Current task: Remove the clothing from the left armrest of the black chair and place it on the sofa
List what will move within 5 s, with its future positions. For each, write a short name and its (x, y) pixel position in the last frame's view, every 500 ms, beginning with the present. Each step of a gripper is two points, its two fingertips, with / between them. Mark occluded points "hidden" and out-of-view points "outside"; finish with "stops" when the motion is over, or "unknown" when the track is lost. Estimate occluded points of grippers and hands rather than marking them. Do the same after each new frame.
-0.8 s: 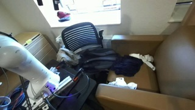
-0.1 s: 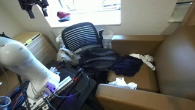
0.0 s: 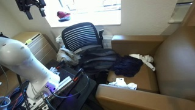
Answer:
gripper: (45, 16)/(32, 19) (50, 10)/(41, 14) (54, 18)/(45, 21) (55, 19)/(46, 21) (65, 32)/(56, 33) (69, 37)/(60, 37) (68, 39)/(60, 40) (60, 42)/(53, 44) (63, 44)/(56, 46) (66, 48)/(59, 50) (64, 50)/(60, 51)

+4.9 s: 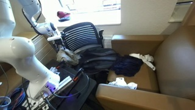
beige cloth garment: (68, 57) (68, 53) (69, 50) (71, 47) (76, 43) (82, 39) (90, 33) (105, 29) (130, 39) (116, 48) (130, 61)
gripper: (65, 49)/(60, 51) (63, 50)/(62, 51) (65, 44)/(65, 44) (62, 38)/(61, 38) (66, 34)/(65, 34) (73, 23)/(73, 22) (77, 20)/(76, 20) (101, 8)/(101, 8) (121, 12)/(121, 12) (114, 34)/(114, 34) (130, 41)/(129, 40)

